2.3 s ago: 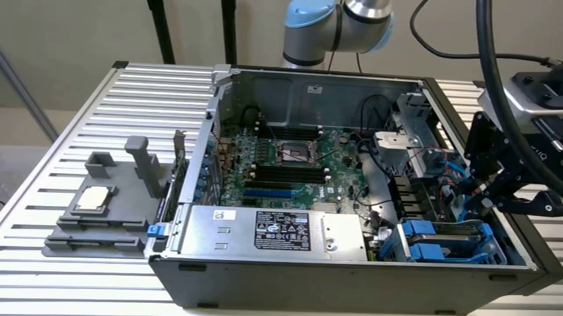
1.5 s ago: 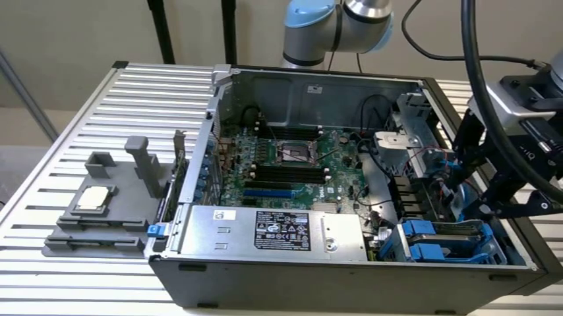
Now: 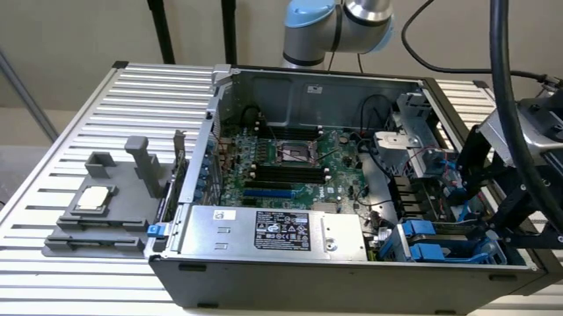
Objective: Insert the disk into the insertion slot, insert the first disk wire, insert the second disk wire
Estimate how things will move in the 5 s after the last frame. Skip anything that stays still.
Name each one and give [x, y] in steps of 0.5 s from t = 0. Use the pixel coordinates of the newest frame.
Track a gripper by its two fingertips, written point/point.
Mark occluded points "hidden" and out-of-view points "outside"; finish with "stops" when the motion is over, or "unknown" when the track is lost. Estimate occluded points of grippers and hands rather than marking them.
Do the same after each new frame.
gripper: [457, 205]/[475, 236] [464, 207]/[483, 238] [470, 206]/[488, 237] [476, 207]/[494, 239] [476, 208]/[493, 241] [475, 209]/[491, 241] [473, 208]/[489, 240] [473, 209]/[491, 241] stops

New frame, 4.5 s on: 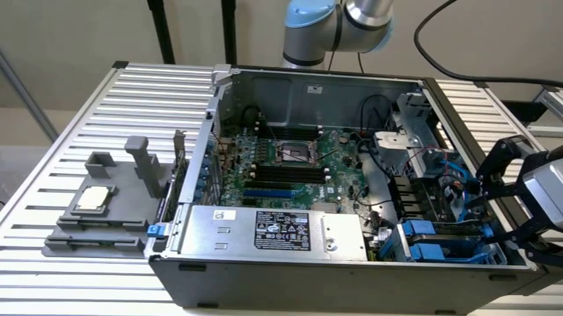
gripper: [473, 207]/[492, 238] [473, 207]/[493, 238] [473, 207]/[493, 237] [473, 208]/[491, 234] [474, 212]/[486, 229] [476, 213]/[483, 224] [477, 215]/[481, 221] [477, 215]/[481, 221] [470, 213]/[473, 218] [459, 212]/[463, 218] [455, 214]/[459, 220]

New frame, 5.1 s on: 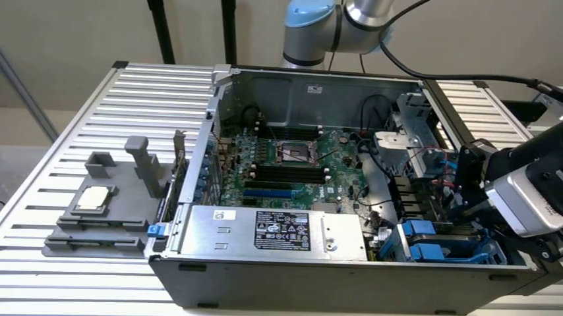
gripper: [456, 214]/[460, 220] [458, 215]/[462, 221] [460, 219]/[464, 225] [461, 224]/[465, 230] [459, 224]/[463, 230] [465, 221]/[469, 227] [460, 222]/[463, 228] [456, 223]/[460, 229] [458, 222]/[461, 228] stops

